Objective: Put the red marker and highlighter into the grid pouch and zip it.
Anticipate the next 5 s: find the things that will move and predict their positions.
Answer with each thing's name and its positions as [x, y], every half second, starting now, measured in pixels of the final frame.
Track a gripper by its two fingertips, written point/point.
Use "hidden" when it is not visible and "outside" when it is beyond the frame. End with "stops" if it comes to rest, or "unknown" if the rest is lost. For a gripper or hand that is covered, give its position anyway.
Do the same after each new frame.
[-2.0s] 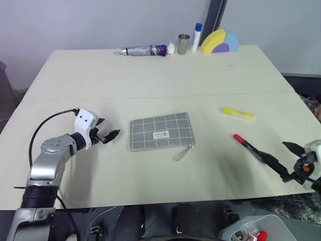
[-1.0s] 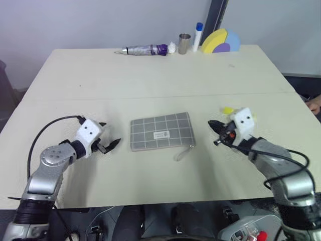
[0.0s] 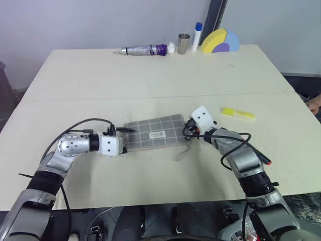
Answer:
gray grid pouch: [156, 133] [161, 122] [167, 113] [174, 111] [176, 113] [182, 111] [182, 112] [182, 113] [182, 113] [185, 113] [184, 113]
red and black marker: [252, 149] [252, 149] [252, 149] hidden hidden hidden hidden [252, 149] [241, 141] [220, 129] [212, 123]
left gripper: [133, 149]/[136, 131] [142, 135]/[140, 126] [152, 125]/[147, 123] [157, 125]/[152, 122] [162, 126]/[157, 123] [167, 126]/[163, 124] stops
right gripper: [183, 130]/[187, 126] [194, 123]/[203, 115] [197, 119]/[213, 108] [193, 113]/[199, 111] [175, 123]/[180, 120] [160, 132]/[164, 129] [197, 140]/[207, 135] [244, 152]/[260, 143] [236, 143]/[242, 139] [215, 130]/[220, 125] [220, 126]/[228, 118]

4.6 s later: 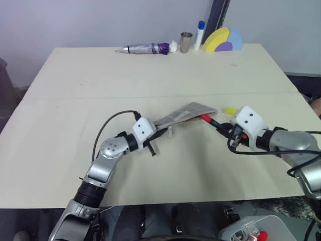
gray grid pouch: [185, 114] [184, 112] [183, 110] [182, 108] [181, 106] [181, 107] [184, 108] [186, 108] [186, 109] [188, 110] [191, 116]
red and black marker: [222, 129] [210, 121] [197, 114] [187, 108] [186, 107] [186, 107] [188, 108] [190, 109] [190, 109] [192, 110] [196, 114]
yellow highlighter: [238, 113] [238, 113] [238, 113] [238, 113] [239, 113] [239, 117] [236, 123] [237, 122] [233, 121] [218, 115] [213, 123]
left gripper: [168, 128]/[164, 125] [168, 126]/[164, 123] [167, 124]/[163, 121] [167, 122]/[163, 120] [167, 121]/[163, 118] [167, 120]/[163, 118] [169, 122]/[165, 119] [170, 122]/[166, 119] [169, 122]/[165, 119] [170, 121]/[166, 119] [175, 127]/[171, 124]
right gripper: [216, 129]/[221, 124] [221, 126]/[230, 117] [225, 122]/[239, 110] [229, 119]/[246, 104] [228, 116]/[242, 104] [232, 117]/[242, 109] [228, 130]/[236, 123] [233, 125]/[246, 116] [233, 127]/[240, 121] [220, 123]/[227, 114] [215, 131]/[220, 122]

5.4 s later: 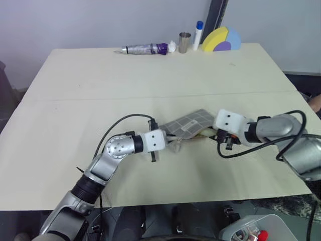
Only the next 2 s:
gray grid pouch: [190, 126] [191, 122] [195, 95] [194, 97] [195, 103]
left gripper: [179, 138]/[176, 135] [178, 136]/[175, 132] [180, 108]/[177, 107] [178, 109]/[175, 108] [177, 113]/[174, 112]
right gripper: [208, 137]/[208, 128] [202, 139]/[202, 119] [182, 131]/[195, 109] [191, 114]/[198, 104] [209, 96]/[212, 94]

